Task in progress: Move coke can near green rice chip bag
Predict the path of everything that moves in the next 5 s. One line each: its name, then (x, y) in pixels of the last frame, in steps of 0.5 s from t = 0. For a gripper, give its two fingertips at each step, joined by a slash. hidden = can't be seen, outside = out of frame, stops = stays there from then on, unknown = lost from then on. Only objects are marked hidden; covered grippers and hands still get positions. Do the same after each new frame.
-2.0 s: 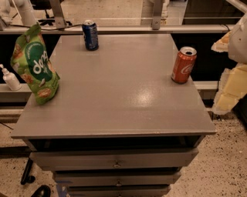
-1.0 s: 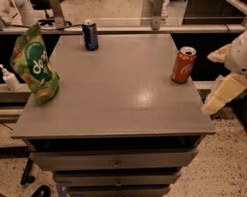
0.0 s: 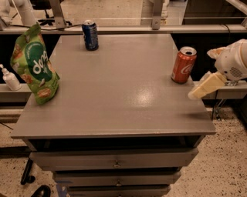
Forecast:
red coke can: (184, 65) (184, 65) (184, 65) (184, 65) (184, 65) (182, 64) (176, 63) (171, 57) (166, 56) (154, 57) (129, 60)
white gripper with yellow fingers: (190, 96)/(208, 53) (183, 88)/(205, 50) (178, 82)/(203, 51) (172, 77)/(194, 53) (168, 72)/(184, 55) (166, 66)/(174, 58) (161, 65)/(169, 57) (156, 59)/(164, 52) (151, 58)/(159, 50) (139, 60)/(147, 51) (115, 63)/(122, 55)

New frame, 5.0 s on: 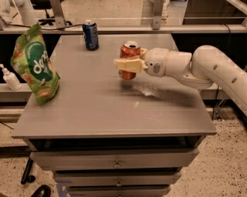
red coke can: (129, 60) (107, 62) (88, 68) (76, 74) (75, 74) (74, 74) (73, 73) (73, 73) (73, 73) (70, 74) (68, 74)
white gripper with yellow fingers: (115, 63)/(122, 55) (91, 65)/(98, 56) (72, 72)/(79, 62) (61, 78)/(66, 67) (60, 78)/(65, 67) (59, 79)/(64, 67) (58, 80)/(64, 68) (59, 90)/(71, 62) (57, 93)/(73, 60) (51, 93)/(68, 59) (48, 92)/(66, 59)

